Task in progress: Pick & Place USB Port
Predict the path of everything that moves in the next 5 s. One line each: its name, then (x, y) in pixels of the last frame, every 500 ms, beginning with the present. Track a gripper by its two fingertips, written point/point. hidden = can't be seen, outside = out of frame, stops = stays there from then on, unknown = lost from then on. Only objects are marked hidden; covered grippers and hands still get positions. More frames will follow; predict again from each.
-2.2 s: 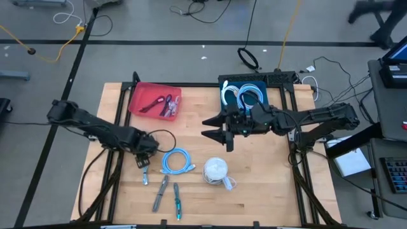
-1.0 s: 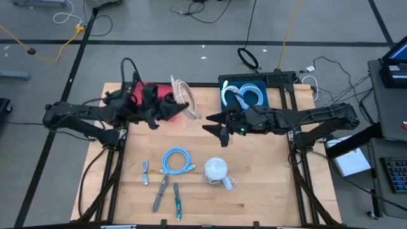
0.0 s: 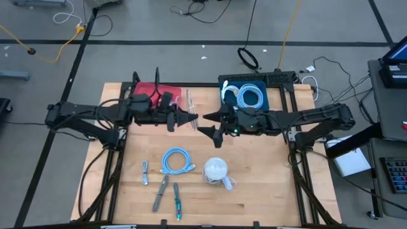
beige coiled cable: (192, 110) (200, 112) (197, 113) (223, 99) (239, 96) (243, 99) stops
robot's left gripper: (198, 115)/(198, 116) (206, 120)/(206, 120) (201, 116)/(200, 117) (184, 117)/(183, 119) (185, 128)/(185, 129) (183, 137)/(183, 139) (184, 136)/(183, 138) (184, 136)/(183, 138) (174, 154)/(175, 156) (165, 160)/(167, 163) (164, 151)/(171, 155)
robot's right gripper: (198, 129)/(203, 118) (197, 127)/(202, 117) (204, 125)/(205, 124) (231, 105)/(231, 104) (238, 105)/(238, 104) (245, 108)/(245, 107) (239, 107)/(240, 106) (235, 104)/(240, 95) (220, 106)/(226, 96) (226, 132)/(231, 122) (234, 150)/(237, 139)

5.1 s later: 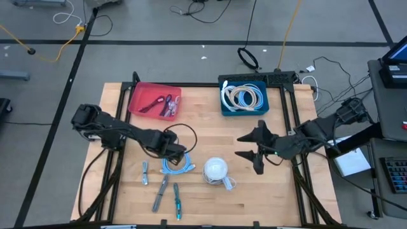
blue coiled cable: (177, 161) (177, 161) (181, 162) (203, 126) (198, 121) (192, 127) (212, 114) (225, 104) (224, 108) (223, 113) (225, 108)
robot's left gripper: (163, 148)/(170, 153) (165, 147)/(172, 152) (167, 153)/(168, 154) (188, 124)/(189, 125) (203, 92)/(204, 93) (181, 131)/(182, 132) (202, 103)/(203, 103) (222, 91)/(223, 91) (222, 90)/(223, 90) (215, 101)/(216, 102) (209, 105)/(210, 106)
robot's right gripper: (235, 152)/(237, 141) (237, 156)/(239, 144) (240, 154)/(242, 142) (244, 146)/(246, 136) (243, 137)/(247, 127) (243, 133)/(248, 124) (242, 135)/(246, 126) (241, 137)/(246, 128) (252, 116)/(260, 114) (224, 116)/(229, 114) (226, 112)/(227, 112)

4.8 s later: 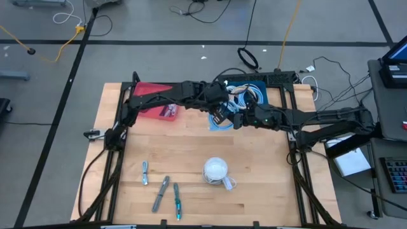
blue coiled cable: (222, 116) (230, 96) (237, 95) (242, 99) stops
robot's left gripper: (216, 104)/(217, 105) (194, 103)/(195, 104) (196, 110)/(196, 111) (197, 116)/(197, 116) (197, 117)/(197, 117) (197, 120)/(197, 120) (197, 123)/(197, 123) (197, 123)/(197, 124) (197, 126)/(198, 127) stops
robot's right gripper: (225, 114)/(229, 113) (233, 97)/(234, 97) (241, 93)/(242, 93) (245, 99)/(245, 99) (245, 100)/(249, 100) (243, 95)/(251, 94) (246, 94)/(254, 92) (249, 106)/(249, 106) (245, 112)/(245, 112) (246, 109)/(246, 109) (242, 107)/(242, 107)

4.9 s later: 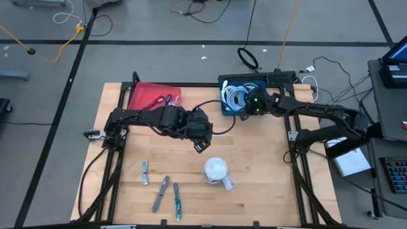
gray utility knife: (161, 193) (161, 193) (161, 193) (160, 195) (162, 183) (157, 139) (152, 101) (157, 98) (161, 102) (164, 104) (164, 105)
robot's left gripper: (197, 129)/(197, 129) (188, 160)/(188, 161) (160, 190)/(163, 192) (155, 193)/(163, 197) (159, 193)/(161, 193) (156, 136)/(156, 136) (149, 96)/(149, 96) (157, 100)/(158, 100) (157, 102)/(160, 103) (151, 104)/(156, 106) (149, 143)/(155, 146)
robot's right gripper: (244, 108)/(244, 108) (244, 109)/(244, 109) (247, 116)/(248, 113) (243, 125)/(243, 121) (244, 130)/(242, 125) (243, 133)/(243, 127) (241, 131)/(241, 126) (239, 129)/(240, 124) (239, 127)/(240, 122) (239, 128)/(240, 123) (240, 132)/(240, 127)

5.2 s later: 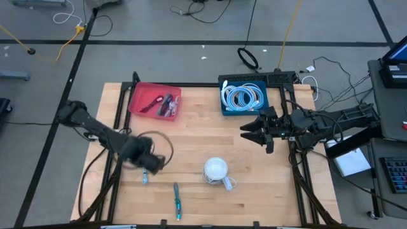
small silver utility knife: (145, 172) hidden hidden hidden (144, 105) stops
robot's left gripper: (143, 160)/(150, 161) (139, 176)/(146, 176) (140, 175)/(146, 174) (152, 147)/(153, 147) (144, 102)/(145, 102) (143, 104)/(145, 104) (151, 103)/(158, 105) (173, 162)/(177, 163) (179, 213)/(184, 213) (179, 206)/(184, 208) (175, 201)/(182, 203)
robot's right gripper: (240, 134)/(240, 128) (241, 137)/(240, 131) (241, 138)/(240, 132) (240, 138)/(239, 133) (233, 137)/(234, 132) (230, 136)/(230, 131) (230, 135)/(230, 130) (230, 139)/(231, 133) (231, 144)/(231, 138) (232, 148)/(231, 142) (233, 151)/(232, 144)

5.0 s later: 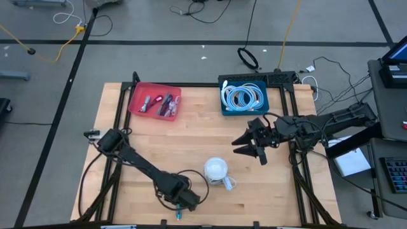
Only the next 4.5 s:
teal utility knife: (177, 201) (178, 198) (165, 139) (155, 93) (154, 96) (157, 101) stops
robot's left gripper: (175, 201)/(182, 203) (176, 201)/(177, 202) (163, 134)/(164, 134) (152, 93)/(153, 94) (152, 97)/(153, 98) (153, 100)/(159, 102) (169, 85)/(174, 86) (164, 99)/(165, 102) (161, 133)/(164, 137) (161, 129)/(166, 132)
robot's right gripper: (233, 151)/(232, 144) (235, 154)/(233, 148) (235, 154)/(233, 147) (233, 146)/(232, 140) (231, 135)/(231, 129) (230, 130)/(231, 124) (240, 127)/(240, 123) (266, 115)/(266, 115) (259, 125)/(259, 125) (256, 125)/(256, 125)

